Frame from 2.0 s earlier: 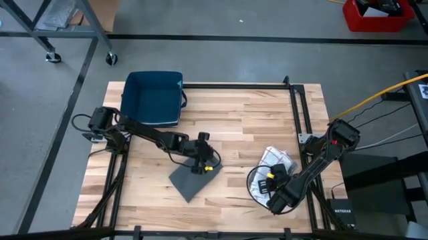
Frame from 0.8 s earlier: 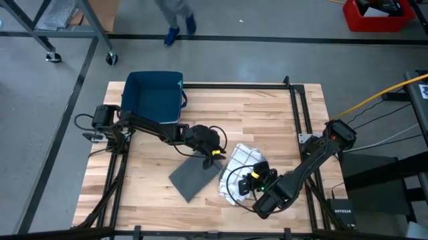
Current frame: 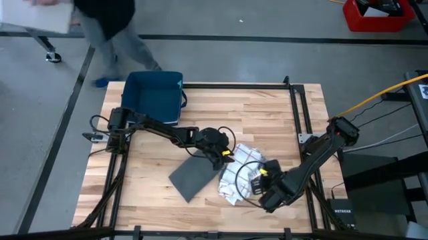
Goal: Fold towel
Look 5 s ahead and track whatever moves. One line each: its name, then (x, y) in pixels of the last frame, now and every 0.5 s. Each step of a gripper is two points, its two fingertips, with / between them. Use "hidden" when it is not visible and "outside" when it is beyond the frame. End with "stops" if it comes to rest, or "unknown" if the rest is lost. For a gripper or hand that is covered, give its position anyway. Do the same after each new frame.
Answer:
robot's left gripper: (234, 154)/(234, 160) (235, 150)/(236, 154) (230, 153)/(232, 158) (229, 158)/(230, 162) (229, 158)/(230, 162) (229, 158)/(230, 163) (228, 159)/(229, 164) (228, 159)/(229, 164) (228, 159)/(229, 164) (228, 159)/(229, 164) (228, 162)/(229, 167)
robot's right gripper: (264, 181)/(269, 180) (276, 175)/(281, 173) (258, 185)/(262, 184) (256, 186)/(260, 186) (252, 190)/(259, 189) (247, 189)/(252, 190) (247, 190)/(252, 191) (247, 186)/(251, 187) (244, 179)/(248, 181) (249, 179)/(254, 181) (251, 176)/(256, 178)

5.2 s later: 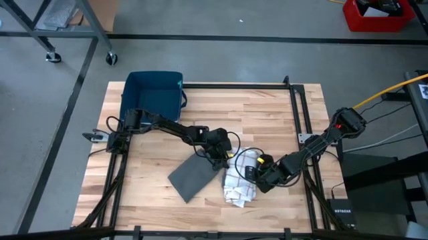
white checkered towel: (241, 176) (241, 176) (241, 177) (240, 177) (238, 177) (236, 178) (233, 178) (231, 179) (229, 180) stops
robot's right gripper: (250, 177)/(255, 178) (251, 178)/(256, 178) (256, 181)/(261, 182) (251, 181)/(256, 182) (244, 177)/(248, 178) (241, 179)/(242, 179) (236, 180)/(236, 180) (236, 182)/(237, 182) (236, 189)/(241, 190) (231, 192)/(234, 194) (233, 187)/(237, 189)

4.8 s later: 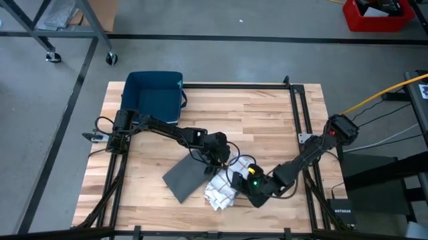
robot's right gripper: (231, 186)/(235, 188) (231, 190)/(235, 192) (235, 190)/(239, 192) (243, 187)/(248, 189) (250, 181)/(255, 183) (244, 180)/(248, 182) (241, 180)/(245, 181) (244, 185)/(248, 185) (244, 191)/(254, 191) (243, 185)/(253, 188) (241, 183)/(250, 186)

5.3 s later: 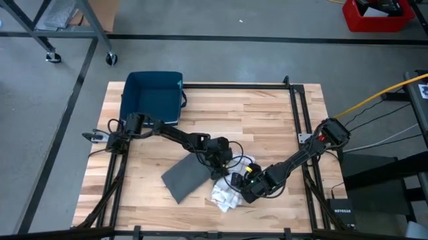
white checkered towel: (233, 182) (230, 182) (227, 181) stops
robot's left gripper: (228, 174)/(228, 177) (229, 177)/(229, 177) (225, 178)/(224, 178) (223, 179)/(223, 179) (222, 170)/(221, 176) (219, 166)/(219, 172) (222, 169)/(221, 175) (225, 164)/(224, 171) (225, 165)/(223, 172) (223, 165)/(221, 171) (220, 166)/(219, 172)
robot's right gripper: (237, 183)/(245, 186) (235, 182)/(238, 183) (227, 181)/(229, 181) (227, 183)/(229, 183) (224, 184)/(231, 186) (224, 192)/(230, 193) (228, 189)/(233, 191) (229, 187)/(234, 189) (229, 188)/(235, 189) (228, 188)/(236, 190) (229, 192)/(239, 195)

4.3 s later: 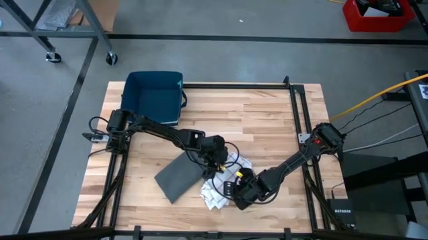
white checkered towel: (225, 180) (225, 181) (225, 181) (225, 182) (225, 183) (224, 182) (223, 180) (216, 179) (195, 180) (180, 181) (185, 177)
robot's left gripper: (225, 165)/(223, 172) (221, 165)/(220, 171) (221, 167)/(220, 173) (222, 169)/(221, 175) (221, 172)/(219, 178) (219, 175)/(218, 178) (216, 175)/(216, 175) (212, 174)/(212, 174) (192, 175)/(192, 175) (173, 172)/(173, 172) (177, 168)/(176, 169)
robot's right gripper: (230, 191)/(236, 192) (228, 191)/(238, 193) (227, 192)/(238, 196) (227, 186)/(237, 190) (224, 182)/(234, 187) (225, 179)/(230, 181) (223, 177)/(226, 178) (220, 178)/(223, 179) (197, 177)/(200, 178) (178, 177)/(181, 178) (183, 177)/(187, 178)

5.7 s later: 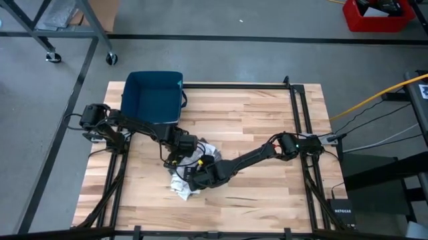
white checkered towel: (195, 169) (218, 156) (232, 149) (231, 150) (230, 152) stops
gray folded towel: (195, 166) (218, 154) (232, 147) (231, 148) stops
robot's left gripper: (183, 151)/(180, 158) (184, 144)/(182, 151) (185, 144)/(184, 152) (185, 149)/(183, 156) (194, 155)/(192, 162) (202, 165)/(198, 172) (210, 143)/(206, 151) (218, 124)/(217, 133) (225, 140)/(224, 146) (232, 165)/(232, 166) (228, 175)/(228, 175)
robot's right gripper: (194, 174)/(203, 175) (215, 164)/(223, 164) (231, 154)/(239, 153) (232, 160)/(240, 159) (227, 163)/(236, 161) (226, 159)/(234, 156) (235, 132)/(235, 132) (261, 110)/(263, 107) (258, 130)/(259, 128) (239, 149)/(240, 147) (237, 155)/(237, 153)

